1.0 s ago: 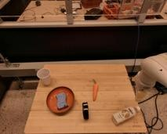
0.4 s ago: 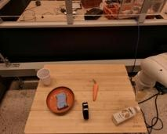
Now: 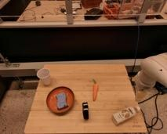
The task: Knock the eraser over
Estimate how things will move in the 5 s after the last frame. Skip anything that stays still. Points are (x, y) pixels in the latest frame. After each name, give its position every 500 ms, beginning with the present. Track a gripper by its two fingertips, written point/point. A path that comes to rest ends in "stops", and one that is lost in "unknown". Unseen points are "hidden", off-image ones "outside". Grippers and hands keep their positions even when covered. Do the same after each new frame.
black and white striped eraser: (86, 111) (86, 111) (86, 111) (86, 111) (86, 111) (86, 111) (86, 111) (86, 111) (86, 111) (84, 111) (76, 115)
robot's right gripper: (138, 101)/(135, 81) (138, 101)/(135, 81) (133, 98)/(130, 87) (128, 99)/(125, 88) (123, 99)/(123, 96) (119, 104)/(119, 102) (115, 108)/(114, 106) (105, 110)/(105, 109) (99, 112)/(99, 110) (92, 112)/(91, 111) (86, 113)/(85, 111)

